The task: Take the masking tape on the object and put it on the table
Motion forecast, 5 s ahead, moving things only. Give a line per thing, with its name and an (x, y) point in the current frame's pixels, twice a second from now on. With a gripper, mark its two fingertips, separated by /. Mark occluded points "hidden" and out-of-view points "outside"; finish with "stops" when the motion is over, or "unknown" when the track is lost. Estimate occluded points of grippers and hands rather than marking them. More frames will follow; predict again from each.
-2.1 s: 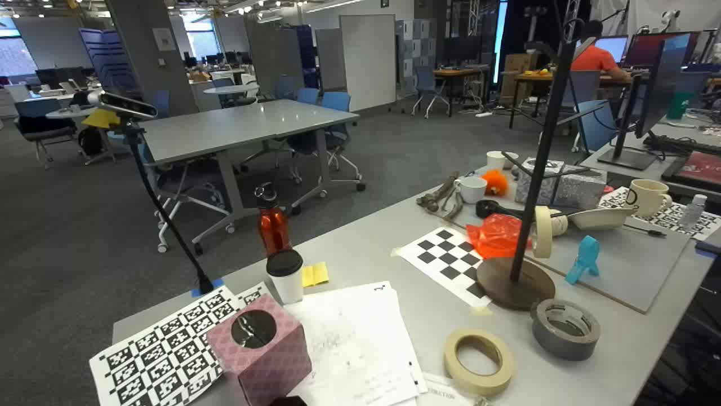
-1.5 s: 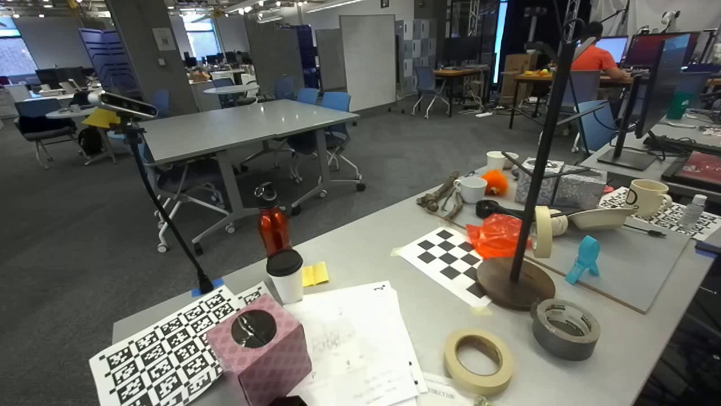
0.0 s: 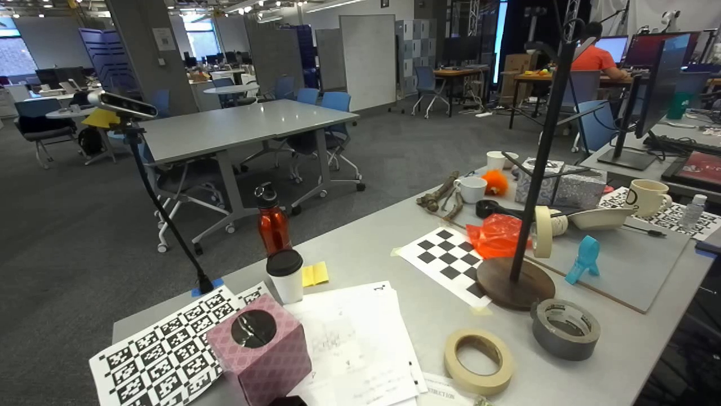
gripper: outside outside outside outside outside outside (718, 195)/(691, 218) (676, 212)/(637, 231) (652, 215)/(608, 232) (648, 213)/(605, 231) (646, 230)/(598, 245)

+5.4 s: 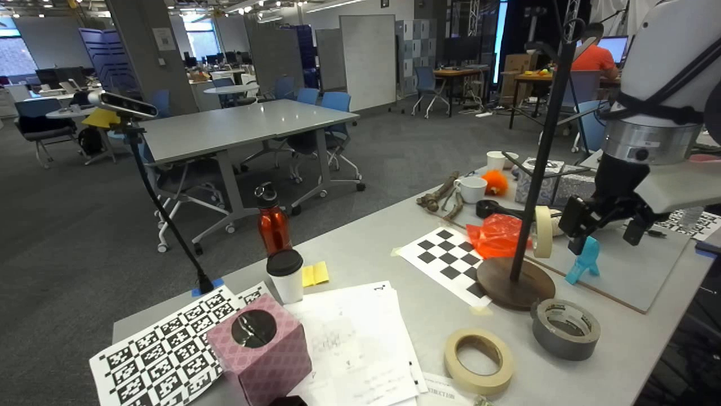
beige masking tape roll: (543, 232) (543, 232) (543, 232) (543, 232) (543, 232) (543, 232) (545, 232) (547, 229) (548, 225) (550, 222) (558, 222)
gripper: (628, 242)/(577, 251) (606, 240)/(554, 242) (591, 232)/(541, 232) (582, 232)/(533, 231) (576, 231)/(528, 231) (572, 230)/(526, 231) (558, 233)/(531, 234) (550, 234)/(536, 234) (554, 228)/(539, 229) (556, 224)/(541, 225) (564, 226)/(549, 226)

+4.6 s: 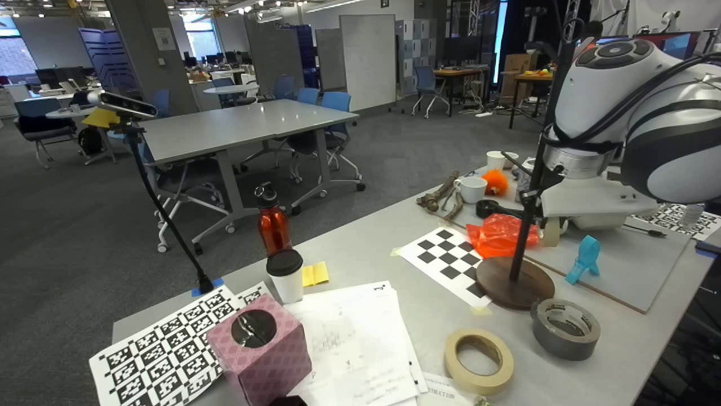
beige masking tape roll: (551, 221) (559, 222) (572, 216) (586, 212) (599, 221) (598, 242) (584, 264) (547, 276) (507, 295) (473, 323) (460, 338)
gripper: (557, 225)/(542, 225) (566, 225)/(551, 225) (577, 217)/(561, 218) (593, 209)/(577, 209) (613, 219)/(596, 219) (616, 245)/(598, 246) (602, 264)/(584, 266) (565, 277)/(548, 278) (515, 298)/(499, 298) (482, 342)/(466, 340) (476, 334)/(463, 332)

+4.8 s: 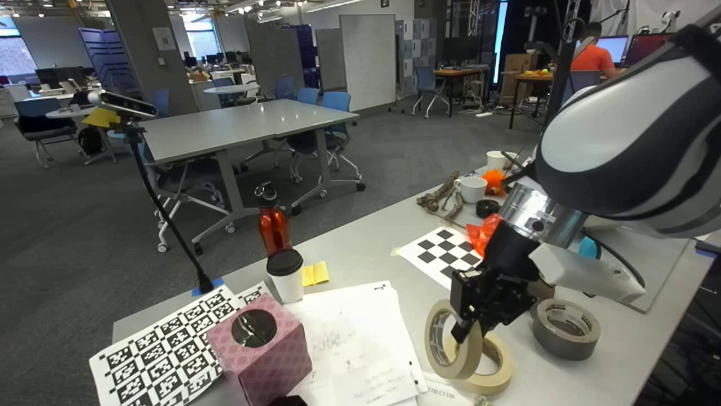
beige masking tape roll: (453, 339) (470, 335) (482, 336) (492, 337) (500, 339) (506, 339) stops
gripper: (472, 341)/(458, 339) (488, 331)/(476, 330) (505, 333)/(490, 332) (520, 317)/(488, 321) (519, 307)/(487, 314) (521, 291)/(486, 297) (539, 278)/(499, 285) (562, 250)/(519, 258) (582, 221)/(538, 226) (604, 213)/(558, 218) (611, 214)/(565, 219)

